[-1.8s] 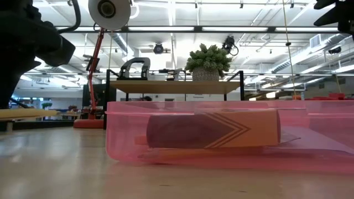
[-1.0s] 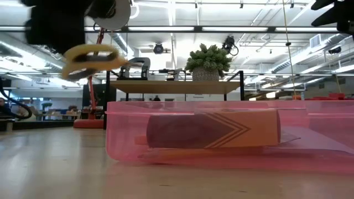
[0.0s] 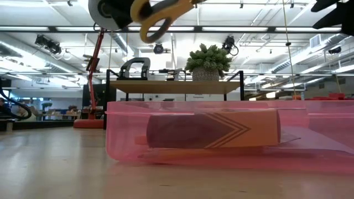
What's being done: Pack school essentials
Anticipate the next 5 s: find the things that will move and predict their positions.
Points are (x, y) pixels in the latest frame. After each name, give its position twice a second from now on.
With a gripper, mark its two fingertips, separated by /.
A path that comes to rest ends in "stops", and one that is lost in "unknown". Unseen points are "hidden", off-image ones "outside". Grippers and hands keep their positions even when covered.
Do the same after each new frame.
yellow-handled scissors: (166, 11) (190, 26) (200, 38) (196, 60) (196, 69) (213, 96) stops
robot's left gripper: (152, 23)/(149, 14) (181, 34)/(180, 24) (179, 55)/(176, 47) (173, 82)/(169, 74) (172, 91)/(167, 83) (175, 91)/(167, 79) (175, 90)/(168, 77) (202, 30)/(195, 1) (183, 29)/outside (188, 40)/(187, 27) (170, 72)/(170, 71)
robot's right gripper: (313, 11)/(314, 27) (308, 7)/(310, 23) (309, 7)/(312, 24) (309, 7)/(312, 24) (309, 7)/(311, 24) (309, 7)/(311, 24) (309, 7)/(311, 24) (308, 7)/(311, 24) (308, 7)/(311, 24) (308, 8)/(310, 24) (303, 13)/(305, 28)

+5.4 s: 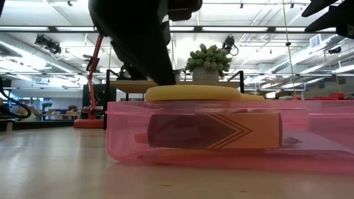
yellow-handled scissors: (213, 96) (210, 105) (209, 107) (209, 107) (209, 107) (204, 107) (201, 107) (200, 107) (200, 107) (197, 107) (191, 107)
translucent pink pencil case: (238, 134) (237, 135) (237, 135) (237, 135) (237, 135) (234, 135) (231, 135) stops
crayon box with chevron pattern: (215, 130) (216, 130) (216, 131) (217, 132) (217, 132) (212, 132) (209, 132) (209, 132) (208, 131) (205, 131) (199, 131)
orange pencil: (202, 154) (202, 154) (202, 154) (202, 154) (202, 154) (196, 154) (192, 154) (191, 154) (191, 154) (191, 154) (188, 154)
robot's left gripper: (170, 81)/(169, 80) (163, 100)/(163, 100) (157, 93)/(157, 93) (153, 75)/(153, 74) (176, 36)/(176, 35) (202, 4)/(202, 3) (185, 11)/(185, 10) stops
robot's right gripper: (302, 16)/(305, 31) (303, 16)/(305, 31) (303, 16)/(305, 31) (349, 33)/(348, 50) outside (338, 113)/(338, 114) outside (350, 102)/(350, 102) (352, 116)/(352, 116) (349, 112)/(348, 112) (336, 103)/(335, 103)

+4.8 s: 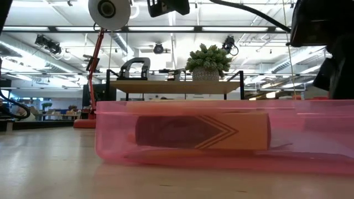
yellow-handled scissors: (195, 107) (185, 107) (185, 107) (185, 107) (185, 107) (185, 107) (184, 107) (185, 107) stops
crayon box with chevron pattern: (203, 131) (194, 131) (194, 131) (194, 131) (194, 131) (194, 131) stops
orange pencil: (190, 154) (184, 154) stops
white paper cards: (303, 144) (298, 144) (298, 144) (298, 144) (298, 144) (297, 144) (295, 144) stops
robot's left gripper: (186, 12)/(186, 11) (186, 12)/(186, 11) (185, 10)/(185, 9) (185, 9)/(186, 9) (186, 9)/(186, 8) (187, 11)/(188, 9) (188, 11)/(188, 9) (188, 11)/(188, 9) (188, 10)/(188, 9) (191, 10)/(192, 9) (197, 8)/(197, 7)
robot's right gripper: (340, 111)/(340, 112) (336, 104)/(336, 104) (338, 108)/(338, 108) (328, 86)/(328, 87) (325, 65)/(324, 65) (320, 86)/(319, 87) (315, 108)/(314, 108) (288, 109)/(288, 109) (293, 92)/(293, 92) (269, 85)/(269, 86) (290, 97)/(290, 98)

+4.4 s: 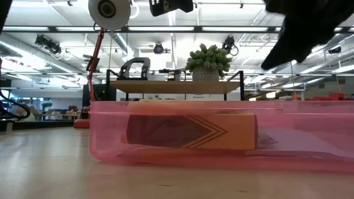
yellow-handled scissors: (188, 107) (188, 107) (187, 107) (187, 107) (185, 107) (184, 107) (176, 107) (171, 107) stops
translucent pink pencil case: (227, 135) (227, 135) (227, 135) (227, 135) (226, 135) (225, 135) (221, 135) stops
crayon box with chevron pattern: (192, 131) (191, 131) (190, 131) (190, 132) (188, 132) (188, 132) (180, 131) (175, 131) stops
orange pencil: (183, 153) (182, 153) (181, 153) (180, 153) (178, 153) (178, 153) (170, 152) (165, 151) stops
white paper cards: (294, 143) (294, 143) (293, 144) (293, 144) (291, 143) (290, 143) (283, 143) (279, 143) stops
robot's left gripper: (190, 10)/(190, 9) (197, 9)/(197, 6) (199, 10)/(200, 8) (200, 9)/(201, 7) (202, 7)/(202, 6) (202, 6)/(202, 6) (202, 6)/(202, 6) (202, 7)/(202, 5) (190, 3)/outside (153, 60)/(151, 51) (149, 64)/(148, 61)
robot's right gripper: (264, 69)/(264, 69) (291, 103)/(291, 104) (297, 96)/(297, 96) (318, 98)/(318, 98) (325, 114)/(325, 114) (321, 114)/(321, 114) (312, 103)/(312, 104) (311, 107)/(311, 107) (313, 103)/(313, 104) (328, 73)/(328, 73) (338, 64)/(338, 65)

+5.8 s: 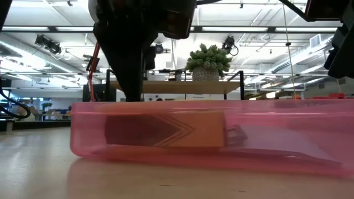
yellow-handled scissors: (162, 107) (140, 107) (122, 107) (122, 107) (134, 107) (164, 108) (197, 108) (216, 108) (235, 108) (239, 108) (239, 108)
translucent pink pencil case: (215, 135) (191, 135) (165, 135) (165, 135) (177, 135) (207, 135) (237, 134) (250, 134) (266, 134) (269, 134) (269, 134)
crayon box with chevron pattern: (167, 129) (147, 129) (133, 130) (133, 130) (144, 130) (171, 131) (202, 132) (221, 132) (242, 132) (246, 132) (247, 133)
orange pencil: (158, 151) (134, 150) (113, 149) (113, 149) (126, 149) (158, 152) (193, 153) (213, 153) (234, 153) (238, 153) (238, 153)
white paper cards: (271, 143) (245, 143) (220, 143) (220, 143) (233, 143) (267, 143) (300, 143) (315, 143) (330, 143) (334, 143) (334, 143)
robot's left gripper: (135, 103)/(135, 102) (122, 106)/(121, 106) (113, 94)/(113, 94) (105, 90)/(105, 90) (51, 112)/(50, 112) (66, 136)/(66, 136) (116, 132)/(117, 131) (136, 129)/(137, 128) (157, 124)/(158, 122) stops
robot's right gripper: (338, 71)/(338, 71) (338, 71)/(338, 72) (338, 72)/(338, 72) (340, 66)/(339, 67) (348, 63)/(347, 64) (292, 80)/(292, 81) (322, 82)/(321, 82) (322, 97)/(322, 97) (321, 97)/(320, 97) (352, 95)/(351, 95) (340, 110)/(339, 110)

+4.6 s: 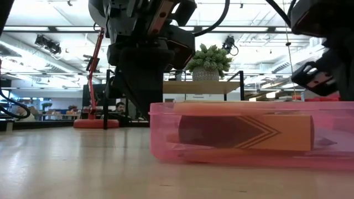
yellow-handled scissors: (239, 108) (239, 108) (239, 108) (240, 108) (241, 108) (242, 108) (242, 108) (242, 108) (242, 108) (237, 108) (230, 107)
translucent pink pencil case: (269, 134) (269, 134) (269, 134) (270, 134) (270, 134) (271, 134) (271, 134) (271, 134) (271, 134) (266, 135) (258, 137)
crayon box with chevron pattern: (246, 132) (247, 133) (247, 133) (248, 133) (250, 133) (251, 133) (251, 133) (251, 133) (251, 133) (246, 133) (239, 134)
orange pencil: (238, 153) (238, 153) (238, 153) (239, 153) (240, 153) (241, 153) (241, 153) (241, 153) (241, 153) (236, 154) (228, 156)
robot's left gripper: (157, 123)/(158, 123) (156, 123)/(156, 122) (155, 123)/(156, 122) (155, 123)/(159, 120) (157, 57)/(160, 48) outside outside outside (186, 11)/(185, 3) (205, 71)/(205, 69) (221, 91)/(222, 90)
robot's right gripper: outside (333, 110)/(333, 110) (338, 40)/(337, 40) (304, 91)/(304, 92) (307, 100)/(306, 100) (271, 88)/(271, 90) (262, 96)/(262, 97) (273, 107)/(273, 108) (277, 118)/(277, 118) (279, 118)/(279, 118) (285, 115)/(285, 115)

